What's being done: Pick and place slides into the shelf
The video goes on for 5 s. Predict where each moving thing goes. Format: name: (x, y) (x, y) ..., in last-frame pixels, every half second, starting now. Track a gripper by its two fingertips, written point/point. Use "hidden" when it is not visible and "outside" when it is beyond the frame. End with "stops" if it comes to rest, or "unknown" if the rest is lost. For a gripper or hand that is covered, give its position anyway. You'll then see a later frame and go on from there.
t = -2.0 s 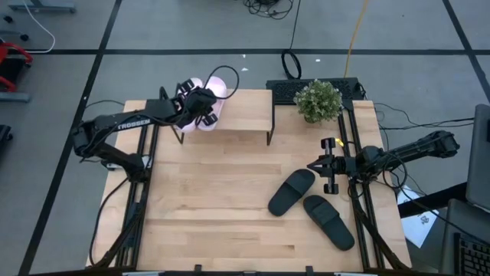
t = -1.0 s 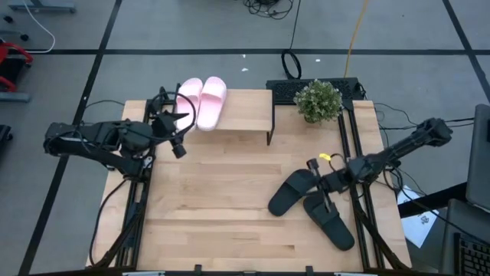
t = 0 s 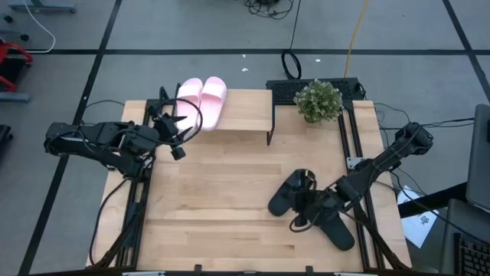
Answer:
robot's right gripper: (278, 196)/(278, 196) (285, 201)/(286, 196) (290, 205)/(291, 198) (301, 187)/(303, 181) (293, 186)/(296, 180) (283, 199)/(284, 192) (292, 192)/(294, 185) (285, 193)/(288, 186) (285, 194)/(288, 188) (296, 194)/(299, 187) (291, 195)/(295, 189)

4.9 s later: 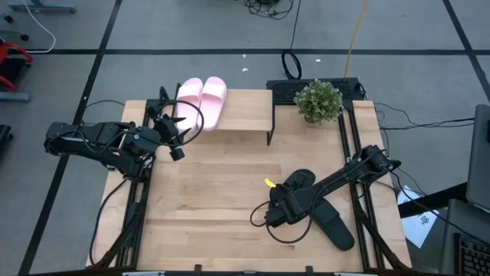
black slide sandal: (292, 192) (292, 192) (292, 191) (292, 189) (292, 192) (276, 179) (244, 129) (238, 101) (237, 101) (237, 103) (240, 100)
robot's left gripper: (186, 118)/(191, 128) (186, 118)/(191, 128) (186, 119)/(191, 128) (186, 119)/(191, 128) (186, 119)/(191, 128) (180, 113)/(186, 122) (170, 108)/(176, 117) (164, 105)/(171, 113) stops
robot's right gripper: (291, 196)/(294, 190) (292, 191)/(295, 185) (299, 189)/(301, 183) (301, 185)/(302, 182) (302, 182)/(302, 182) (280, 168)/(280, 168) (247, 119)/(247, 119) (246, 89)/(246, 89) (241, 93)/(241, 93) (243, 92)/(243, 92) (246, 89)/(246, 89)

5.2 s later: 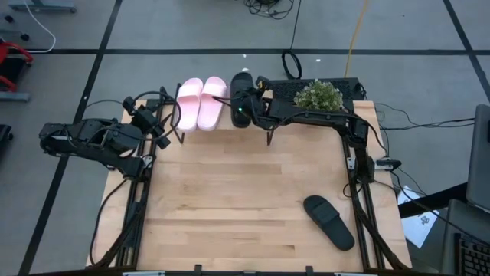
black slide sandal: (241, 100) (239, 102) (238, 105) (237, 105) (237, 106) (236, 107) (236, 107) (236, 111) stops
robot's right gripper: (248, 88)/(248, 88) (242, 93)/(242, 93) (242, 93)/(242, 93) (242, 93)/(242, 92) (237, 96)/(239, 92) (236, 96)/(238, 92) (234, 98)/(239, 91) (230, 104)/(235, 95) (233, 97)/(238, 88) (232, 92)/(237, 83) (232, 89)/(237, 80)

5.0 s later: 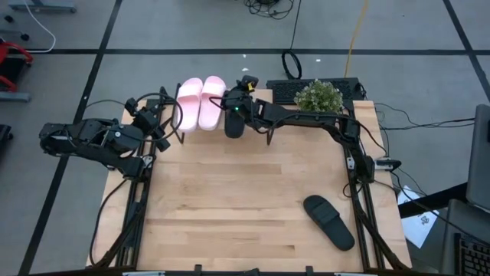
robot's right gripper: (232, 89)/(237, 80) (234, 86)/(239, 77) (232, 84)/(236, 75) (230, 82)/(235, 73) (233, 76)/(238, 68) (228, 108)/(229, 101) (236, 150)/(239, 143) (272, 147)/(279, 137) (304, 130)/(313, 119) (308, 152)/(315, 143) (317, 179)/(324, 168)

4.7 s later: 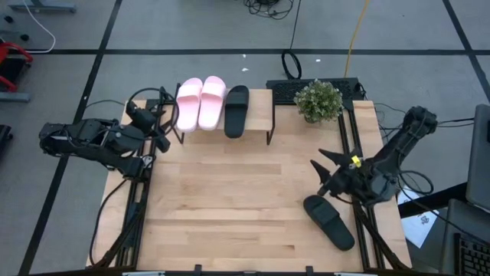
robot's left gripper: (167, 112)/(174, 120) (169, 110)/(176, 118) (171, 107)/(178, 114) (172, 102)/(179, 110) (181, 109)/(187, 117) (184, 110)/(190, 119) (184, 110)/(190, 119) (208, 128)/(212, 137) (259, 178)/(259, 188) (294, 196)/(294, 206) (303, 205)/(304, 214)
robot's right gripper: (311, 160)/(319, 150) (322, 196)/(327, 184) (327, 228)/(331, 217) (324, 237)/(327, 227) (314, 217)/(319, 207) (312, 197)/(318, 185) (307, 170)/(315, 159) (310, 156)/(319, 145) (319, 144)/(329, 133) (330, 129)/(340, 117) (332, 127)/(342, 115)

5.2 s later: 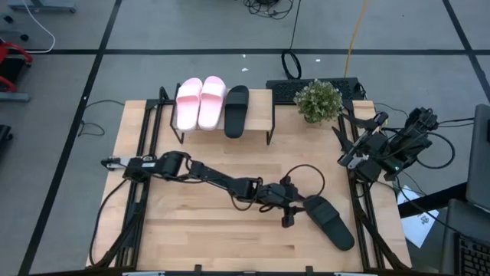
robot's left gripper: (305, 202)/(306, 211) (308, 203)/(308, 212) (305, 202)/(305, 211) (289, 179)/(291, 188) (277, 175)/(279, 184) (276, 164)/(279, 174) (269, 148)/(272, 159) (253, 131)/(256, 143) stops
robot's right gripper: (332, 127)/(342, 115) (333, 128)/(342, 116) (326, 134)/(335, 123) (317, 147)/(326, 137) (320, 174)/(325, 162) (322, 189)/(325, 176) (321, 175)/(323, 164) (326, 152)/(332, 141) (328, 150)/(334, 138) (324, 161)/(330, 148) (313, 215)/(305, 208)

